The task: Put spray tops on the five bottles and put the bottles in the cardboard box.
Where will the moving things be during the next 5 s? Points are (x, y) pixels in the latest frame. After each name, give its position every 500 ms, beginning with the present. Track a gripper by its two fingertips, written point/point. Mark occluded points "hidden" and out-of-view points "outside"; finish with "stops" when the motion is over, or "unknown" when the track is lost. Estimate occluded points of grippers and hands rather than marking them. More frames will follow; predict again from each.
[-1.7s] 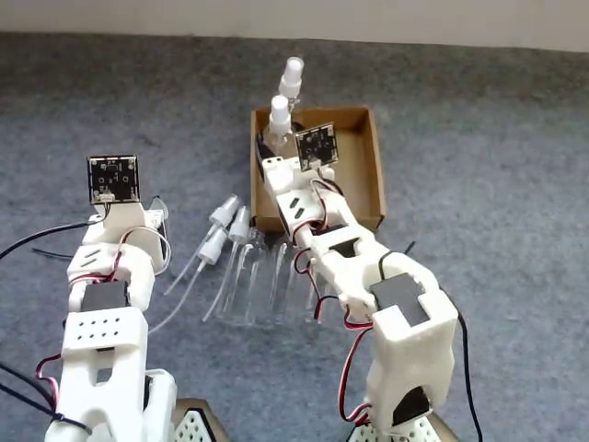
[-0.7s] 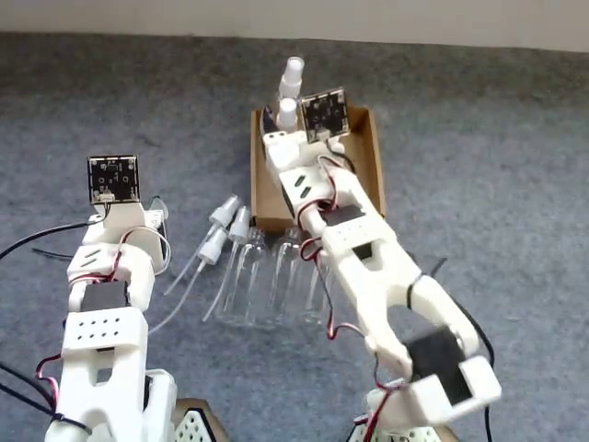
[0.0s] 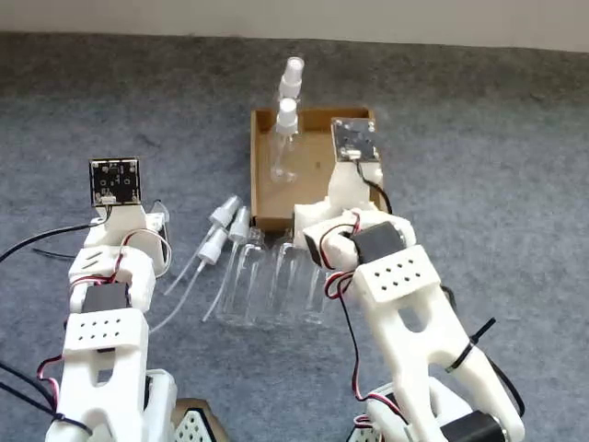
clear plastic bottle: (318, 280) (328, 281) (399, 294) hidden hidden hidden hidden (479, 302) (477, 302) (433, 290) (389, 279)
left gripper: (119, 203)/(157, 201) (119, 203)/(157, 201) (119, 203)/(157, 201) (123, 203)/(161, 201) (126, 203)/(165, 202) (128, 204)/(167, 203) (128, 204)/(167, 203) (128, 204)/(167, 203) (128, 204)/(167, 203) (135, 205)/(172, 207) (143, 207)/(176, 210)
right gripper: (302, 236)/(344, 228) (312, 267)/(348, 261) (385, 289)/(418, 289) (454, 287)/(485, 294) (465, 282)/(496, 293) (457, 285)/(491, 296) (457, 285)/(506, 296) (466, 285)/(521, 307) (462, 279)/(497, 296) (412, 282)/(449, 283) (363, 285)/(401, 269)

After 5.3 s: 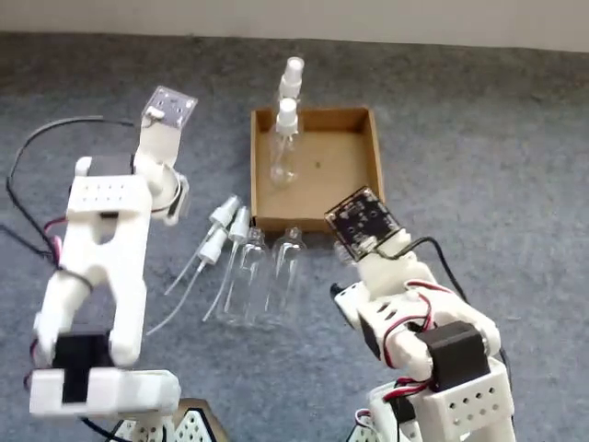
clear plastic bottle: (363, 272) (359, 274) (355, 277) (348, 276) (329, 263) (310, 250) (294, 241) (290, 250) (289, 253) stops
white spray top with tube: (212, 228) (211, 228) (211, 228) (206, 221) (183, 187) (160, 152) (163, 121) (267, 104) (311, 93) (307, 121) (297, 174)
left gripper: (147, 207)/(179, 212) (168, 208)/(197, 215) (188, 209)/(214, 218) (199, 203)/(224, 212) (172, 166)/(206, 174) (145, 130)/(188, 136) (145, 98)/(195, 103) (253, 79)/(297, 87) (300, 67)/(340, 78) (296, 97)/(332, 110) (284, 152)/(318, 167)
right gripper: (333, 287)/(373, 261) (330, 291)/(370, 263) (327, 295)/(367, 265) (321, 293)/(362, 264) (302, 274)/(344, 247) (282, 254)/(326, 231) (266, 240)/(310, 218) (261, 247)/(303, 220) (259, 250)/(300, 221) stops

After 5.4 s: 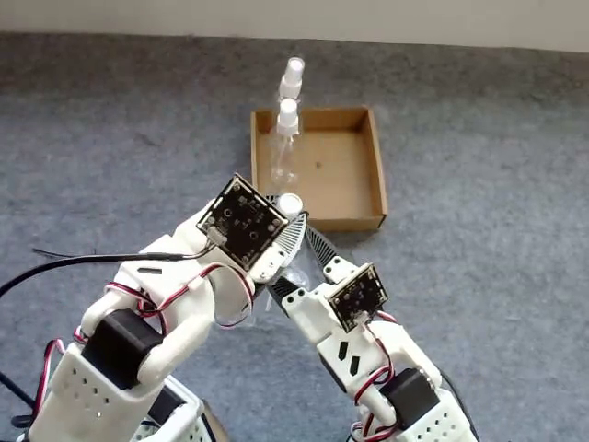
clear plastic bottle: (291, 257) (289, 254) (289, 254) (289, 254) (290, 255) (291, 255) (294, 251) (313, 223) (333, 182) (321, 172) (324, 154)
white spray top with tube: (289, 216) (279, 220) (279, 220) (280, 220) (282, 220) (285, 220) (290, 217) (314, 192) (338, 153) (321, 142) (322, 124)
left gripper: (274, 196)/(306, 213) (255, 172)/(287, 192) (248, 168)/(280, 187) (237, 165)/(269, 183) (250, 171)/(281, 189) (263, 176)/(293, 196) (255, 168)/(284, 187) (193, 168)/(227, 180) (114, 188)/(153, 187) (100, 197)/(139, 193) (92, 203)/(130, 197)
right gripper: (260, 255)/(303, 223) (258, 251)/(298, 220) (258, 251)/(298, 220) (258, 251)/(298, 220) (258, 252)/(299, 220) (258, 252)/(300, 221) (263, 245)/(306, 218) (285, 210)/(332, 191) (306, 166)/(356, 151) (294, 157)/(340, 141) (298, 140)/(340, 127)

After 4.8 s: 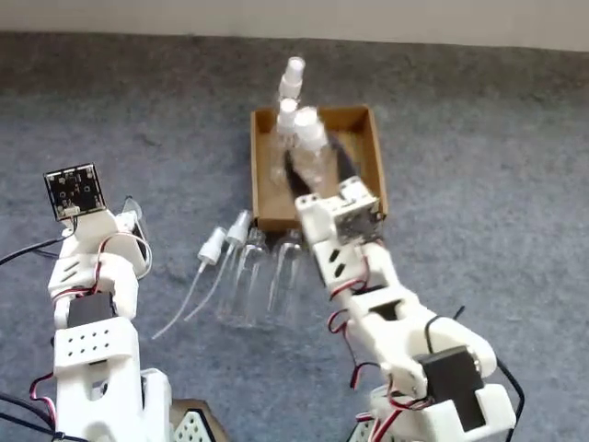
clear plastic bottle: (314, 166) (338, 138) (357, 115) (354, 113) (351, 114) (352, 115) (353, 117) (352, 118) (350, 120) (350, 120) hidden
white spray top with tube: (310, 135) (339, 106) (361, 82) (356, 80) (352, 82) (354, 82) stops
right gripper: (287, 152)/(330, 135) (314, 123)/(355, 114) (334, 100)/(375, 96) (332, 97)/(371, 93) (329, 101)/(369, 93) (329, 102)/(375, 95) (330, 103)/(381, 96) (332, 96)/(385, 89) (336, 76)/(391, 70) (334, 57)/(394, 48) (293, 147)/(343, 129)

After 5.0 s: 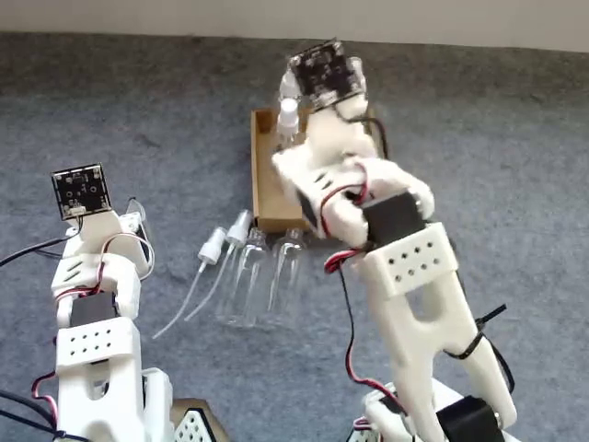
clear plastic bottle: (285, 278) (285, 278) (297, 277) (360, 281) (437, 295) hidden hidden hidden hidden hidden hidden
left gripper: (96, 203)/(133, 197) (96, 204)/(134, 198) (97, 205)/(135, 200) (101, 204)/(139, 199) (103, 203)/(141, 199) (103, 203)/(141, 199) (103, 204)/(141, 200) (104, 205)/(141, 201) (104, 206)/(142, 202) (111, 207)/(149, 204) (119, 208)/(157, 205)
right gripper: (293, 147)/(343, 129) (263, 267)/(303, 249) (285, 291)/(318, 278) (349, 300)/(381, 291) (427, 316)/(458, 315) (453, 294)/(484, 302) (452, 279)/(485, 289) (452, 277)/(487, 289) (452, 275)/(489, 288) (456, 256)/(490, 270) (460, 234)/(491, 247)

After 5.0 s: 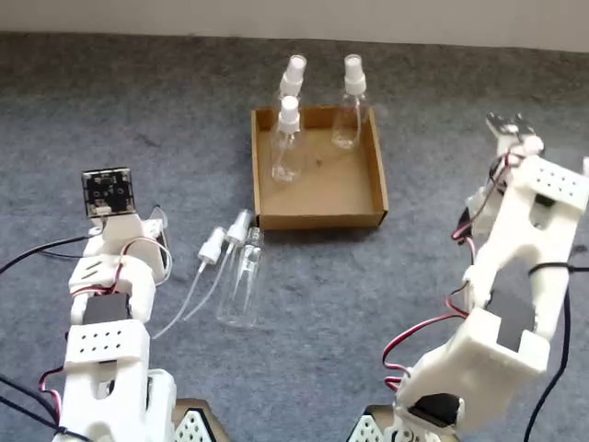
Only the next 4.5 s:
clear plastic bottle: hidden hidden (378, 271) (370, 285) hidden hidden hidden (284, 243) (283, 249) (283, 254)
white spray top with tube: (202, 264) (202, 264) (202, 264) (202, 264) (200, 253) (194, 197) (187, 141) (198, 98) (276, 108) (338, 117)
left gripper: (119, 208)/(157, 205) (141, 217)/(176, 218) (173, 227)/(204, 232) (188, 237)/(216, 245) (194, 231)/(221, 242) (185, 178)/(218, 188) (176, 126)/(214, 134) (185, 85)/(227, 94) (265, 93)/(303, 108) (329, 99)/(364, 120)
right gripper: (460, 234)/(491, 247) (403, 223)/(442, 222) (345, 276)/(388, 258) (334, 291)/(376, 268) (328, 285)/(371, 261) (301, 267)/(343, 242) (274, 250)/(315, 222) (252, 237)/(293, 208) (252, 246)/(295, 216) (252, 252)/(297, 223)

